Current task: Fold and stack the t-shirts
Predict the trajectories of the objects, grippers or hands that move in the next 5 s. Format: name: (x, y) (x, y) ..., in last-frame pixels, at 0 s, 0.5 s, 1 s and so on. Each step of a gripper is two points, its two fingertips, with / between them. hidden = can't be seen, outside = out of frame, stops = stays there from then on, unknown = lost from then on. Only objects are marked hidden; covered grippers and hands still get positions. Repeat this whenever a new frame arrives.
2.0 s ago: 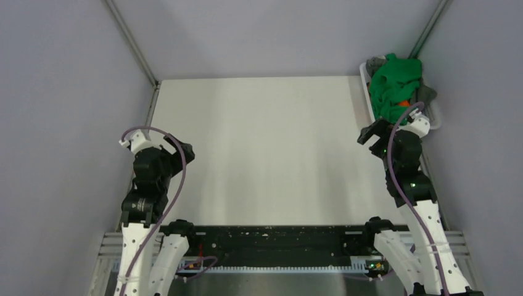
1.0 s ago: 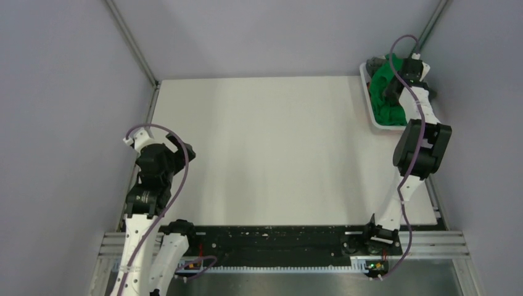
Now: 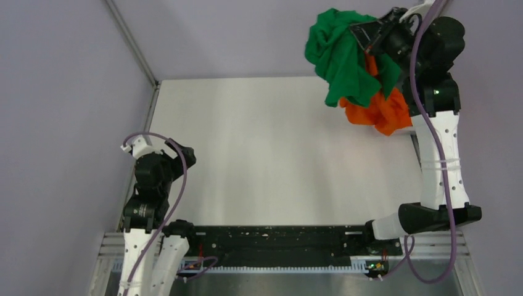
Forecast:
green t-shirt: (348, 56) (299, 74) (320, 75) (339, 91) (325, 143) (318, 146) (317, 140) (347, 87) (406, 52) (406, 92) (406, 95)
orange t-shirt: (377, 101) (291, 126) (300, 126) (316, 131) (316, 138) (316, 139) (316, 139) (318, 144) stops
robot's left gripper: (171, 164)/(191, 149) (170, 169)/(189, 153) (170, 169)/(189, 153) (170, 169)/(189, 153) (171, 169)/(190, 153) (173, 169)/(191, 153) (173, 170)/(191, 154) (173, 171)/(192, 155) (172, 171)/(190, 155) (173, 172)/(192, 155) (180, 171)/(199, 155)
robot's right gripper: (351, 25)/(352, 25) (306, 45)/(306, 45) (322, 46)/(323, 46) (336, 66)/(337, 66) (322, 114)/(343, 118) (306, 157)/(329, 156) (313, 148)/(313, 148) (332, 83)/(333, 83) (410, 15)/(410, 15) (393, 78)/(414, 90) (324, 141)/(348, 143)

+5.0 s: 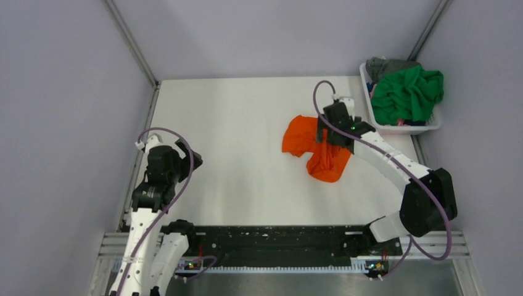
orange t-shirt: (319, 146) (319, 146) (289, 139) (259, 143) (269, 159) (274, 165) (277, 68) (278, 121) (275, 167) (275, 173) (283, 160)
robot's left gripper: (180, 171)/(198, 155) (185, 171)/(203, 157) (190, 171)/(207, 157) (198, 169)/(214, 156) (213, 179)/(228, 164) (233, 152)/(233, 152) (196, 30)/(196, 30) (200, 115)/(200, 115) (194, 173)/(212, 159) (222, 189)/(239, 176) (234, 138)/(251, 126)
robot's right gripper: (323, 137)/(348, 139) (331, 155)/(335, 156) (276, 125)/(276, 125) (276, 114)/(276, 114) (314, 155)/(314, 155) (317, 154)/(317, 154) (341, 48)/(341, 48) (325, 128)/(326, 128) (316, 173)/(338, 176) (305, 160)/(326, 162) (296, 173)/(317, 174)

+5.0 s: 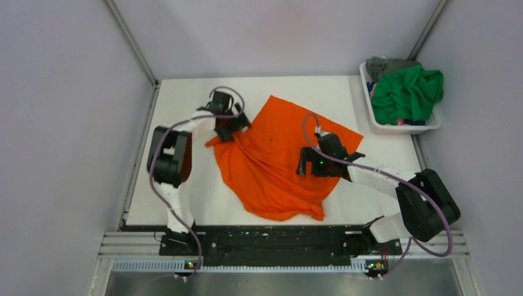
orange t-shirt: (283, 160) (276, 152) (276, 152) (276, 152) (275, 153) (271, 157) (270, 158) (270, 158) (272, 148) (274, 144) (274, 144)
robot's left gripper: (234, 139)/(250, 128) (244, 107)/(259, 97) (236, 149)/(254, 141) (241, 195)/(249, 189) (225, 191)/(225, 191) (195, 213)/(216, 199) (211, 159)/(231, 147) (220, 122)/(238, 113) (223, 106)/(237, 95) (227, 103)/(241, 92) (215, 160)/(234, 150)
robot's right gripper: (297, 173)/(317, 174) (275, 180)/(295, 175) (307, 161)/(329, 166) (310, 168)/(331, 173) (315, 172)/(337, 177) (319, 172)/(341, 177) (306, 141)/(328, 144) (302, 117)/(321, 121) (320, 109)/(337, 118) (325, 108)/(343, 117) (341, 145)/(361, 155)

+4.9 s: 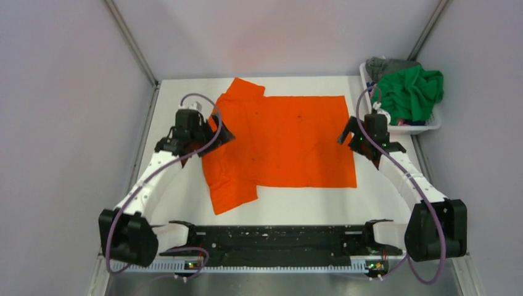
orange t-shirt: (274, 144) (274, 144) (274, 144) (274, 144) (274, 143) (274, 142) (275, 139) (275, 132) (275, 127) stops
robot's left gripper: (216, 147)/(234, 137) (207, 211)/(226, 200) (215, 210)/(223, 205) (220, 207)/(220, 207) (222, 201)/(222, 201) (228, 192)/(228, 192) (231, 175)/(231, 175) (224, 141)/(224, 141) (221, 121)/(221, 121) (215, 115)/(230, 104) (225, 129)/(240, 116)
robot's right gripper: (340, 138)/(361, 148) (344, 149)/(365, 159) (348, 153)/(370, 163) (348, 162)/(369, 172) (344, 185)/(357, 194) (349, 182)/(352, 183) (345, 173)/(346, 173) (346, 152)/(346, 152) (348, 144)/(348, 144) (345, 134)/(356, 140) (327, 132)/(348, 141)

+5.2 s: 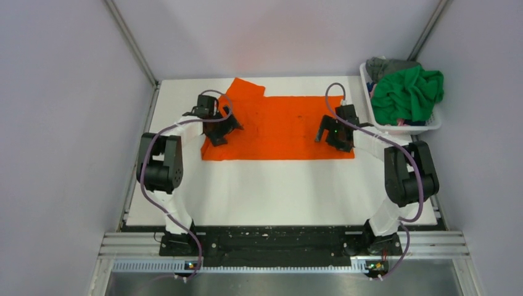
orange t-shirt: (275, 125) (273, 142) (270, 169) (270, 177) stops
robot's left gripper: (227, 141)/(242, 128) (222, 164)/(237, 151) (216, 192)/(231, 178) (209, 197)/(224, 182) (215, 130)/(233, 119) (217, 120)/(234, 115) (224, 123)/(231, 121) (229, 122)/(229, 122) (232, 122)/(232, 122) (232, 125)/(232, 125) (234, 126)/(234, 126)
robot's right gripper: (316, 141)/(336, 148) (319, 156)/(339, 163) (319, 190)/(340, 201) (320, 192)/(340, 201) (323, 147)/(346, 155) (331, 148)/(353, 156) (331, 149)/(354, 157) (337, 140)/(358, 148) (338, 133)/(351, 137) (341, 137)/(348, 140) (343, 140)/(343, 140)

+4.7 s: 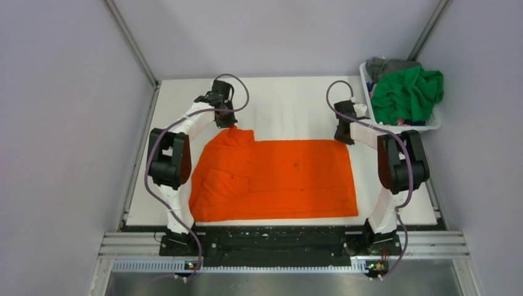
orange t-shirt: (270, 177) (270, 178) (272, 183) (274, 188) (274, 190) (274, 191) (274, 191) (274, 191) (275, 177) (273, 159) (272, 155)
robot's left gripper: (232, 126)/(232, 126) (237, 128)/(237, 128) (230, 153)/(230, 153) (219, 164)/(219, 164) (214, 175)/(214, 175) (219, 198)/(219, 198) (208, 212)/(224, 199) (216, 192)/(234, 179) (224, 153)/(240, 140) (272, 97)/(282, 86) (275, 94)/(285, 83)
robot's right gripper: (343, 140)/(346, 141) (339, 142)/(339, 142) (344, 154)/(344, 154) (354, 150)/(354, 150) (354, 152)/(354, 152) (353, 157)/(353, 157) (347, 160)/(365, 166) (319, 159)/(340, 165) (313, 174)/(333, 178) (273, 208)/(290, 200) (266, 197)/(283, 186)

